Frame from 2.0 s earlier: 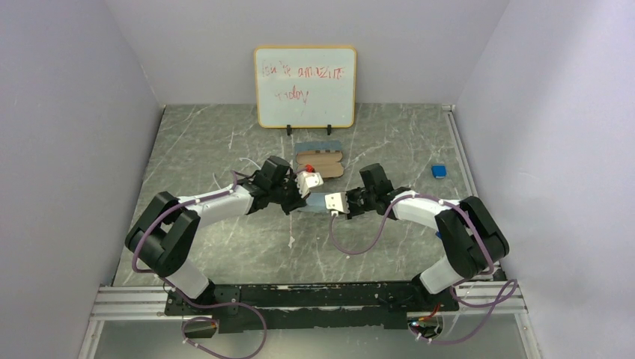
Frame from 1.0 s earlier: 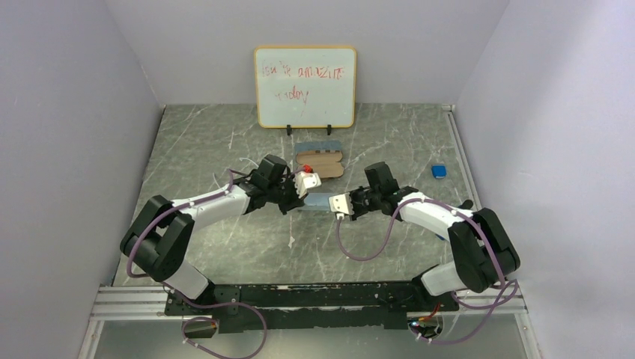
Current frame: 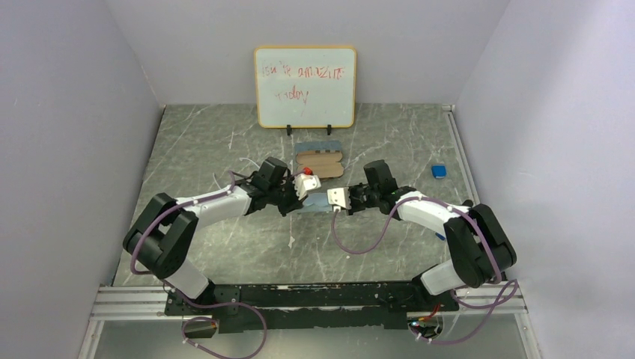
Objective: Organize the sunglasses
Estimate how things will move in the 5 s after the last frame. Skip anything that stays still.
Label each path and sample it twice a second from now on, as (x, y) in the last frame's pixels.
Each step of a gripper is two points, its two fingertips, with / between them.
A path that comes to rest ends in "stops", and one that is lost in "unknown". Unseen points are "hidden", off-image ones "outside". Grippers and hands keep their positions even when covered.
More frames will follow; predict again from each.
robot's left gripper: (302, 205)/(302, 207) (302, 202)/(302, 204) (303, 200)/(304, 202) (303, 199)/(304, 202) (302, 195)/(304, 201) (299, 198)/(301, 203) (294, 215)/(295, 219) (296, 209)/(296, 214) (301, 210)/(301, 210) stops
robot's right gripper: (337, 200)/(337, 199) (337, 199)/(337, 199) (339, 200)/(339, 200) (339, 199)/(339, 199) (339, 198)/(339, 194) (344, 201)/(343, 192) (345, 211)/(343, 203) (345, 211)/(343, 204) (347, 208)/(346, 201) (346, 208)/(345, 202) (343, 214)/(341, 206)

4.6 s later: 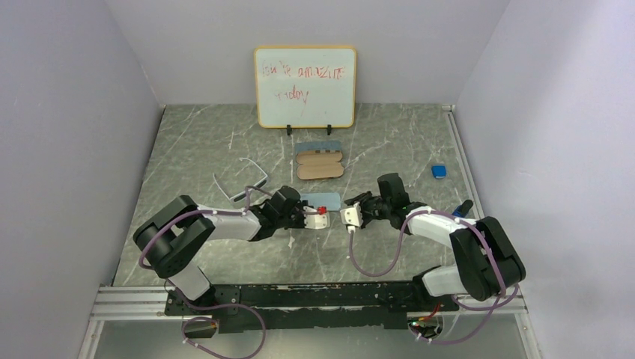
light blue cleaning cloth: (319, 201) (319, 201) (319, 201) (319, 201) (318, 200) (318, 196) (318, 192) (319, 185) (317, 185) stops
robot's left gripper: (303, 211)/(303, 211) (302, 208)/(302, 208) (302, 207)/(302, 207) (302, 206)/(302, 206) (301, 197)/(301, 198) (301, 191)/(301, 192) (299, 184)/(299, 184) (299, 187)/(300, 187) (299, 180)/(299, 180) (302, 178)/(302, 178) (302, 173)/(302, 173)
robot's right gripper: (345, 209)/(344, 202) (342, 214)/(340, 207) (336, 214)/(334, 209) (336, 210)/(336, 210) (335, 205)/(335, 204) (335, 199)/(335, 199) (335, 189)/(335, 189) (334, 174)/(334, 174) stops

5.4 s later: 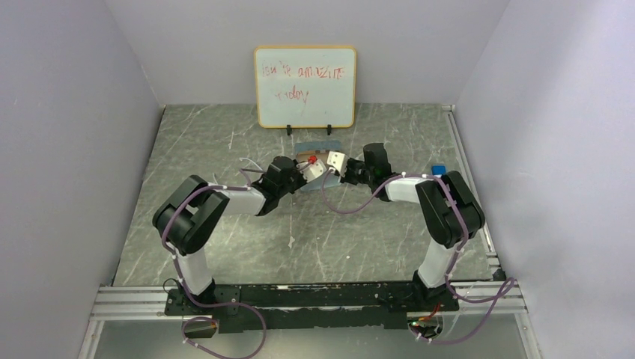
robot's left gripper: (301, 171)/(301, 171) (301, 169)/(301, 169) (302, 167)/(302, 167) (301, 167)/(301, 167) (301, 165)/(301, 165) (301, 164)/(301, 164) (301, 165)/(301, 165) (301, 164)/(301, 164) (300, 164)/(301, 164) (299, 163)/(300, 164) (298, 159)/(301, 162)

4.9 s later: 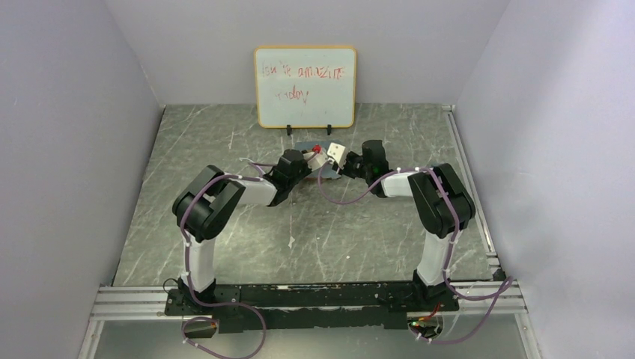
white-framed sunglasses: (243, 181) (243, 181) (243, 181) (243, 181) (243, 181) (243, 182) (243, 184) (248, 184) (288, 185) (305, 194) (311, 200)
robot's left gripper: (298, 160)/(300, 163) (295, 158)/(299, 163) (280, 156)/(289, 166) (253, 168)/(262, 177) (251, 179)/(259, 189) (251, 185)/(257, 192) (251, 191)/(253, 193) (257, 189)/(257, 190) (288, 200)/(288, 200) (302, 207)/(302, 207) (309, 208)/(309, 209)
robot's right gripper: (334, 165)/(337, 159) (333, 166)/(335, 160) (334, 176)/(337, 164) (341, 179)/(350, 150) (345, 187)/(354, 158) (346, 186)/(356, 157) (347, 185)/(358, 157) (347, 186)/(358, 158) (345, 179)/(354, 151) (336, 181)/(345, 159) (317, 201)/(320, 181)

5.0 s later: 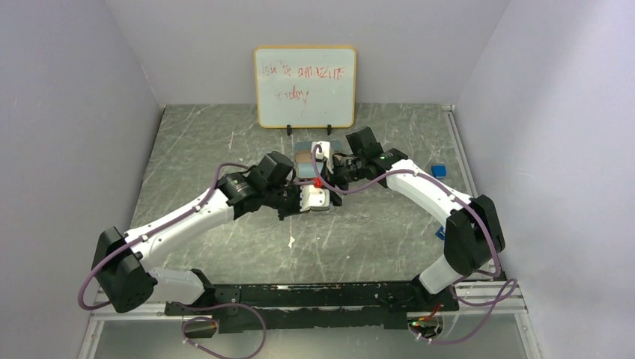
white-framed sunglasses: (312, 200) (314, 204) (317, 229) (318, 239) (320, 227) (323, 210) (326, 193) (322, 174) stops
robot's left gripper: (308, 210)/(308, 210) (309, 213)/(309, 213) (312, 240)/(312, 240) (312, 244)/(312, 245) (314, 230)/(313, 230) (315, 225)/(315, 226) (322, 199)/(322, 200) (325, 178)/(325, 178) (322, 170)/(321, 170) stops
robot's right gripper: (316, 203)/(318, 183) (324, 193)/(326, 174) (312, 166)/(315, 146) (307, 201)/(300, 184) (317, 214)/(306, 198) (322, 210)/(313, 192) (357, 162)/(366, 144) (370, 159)/(383, 143) stops

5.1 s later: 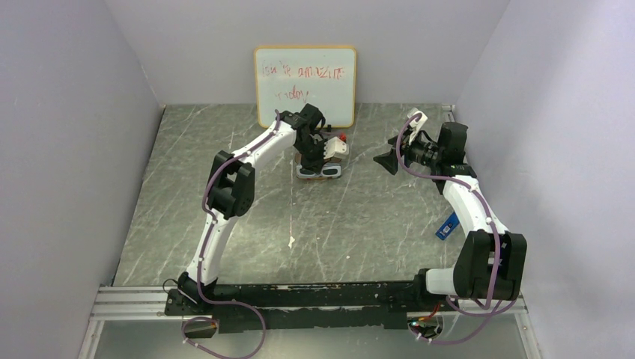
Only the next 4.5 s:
robot's left gripper: (320, 173)/(320, 174) (320, 174)/(320, 175) (320, 171)/(320, 176) (320, 169)/(320, 176) (320, 160)/(321, 172) (319, 157)/(321, 170) (314, 139)/(319, 154) (320, 157)/(323, 169) (317, 159)/(321, 170) (317, 163)/(319, 172)
robot's right gripper: (374, 157)/(388, 141) (374, 158)/(388, 142) (374, 157)/(388, 141) (374, 158)/(387, 142) (374, 158)/(387, 142) (373, 159)/(387, 142) (355, 178)/(366, 151) (362, 166)/(377, 141) (370, 164)/(386, 140) (371, 164)/(387, 139)

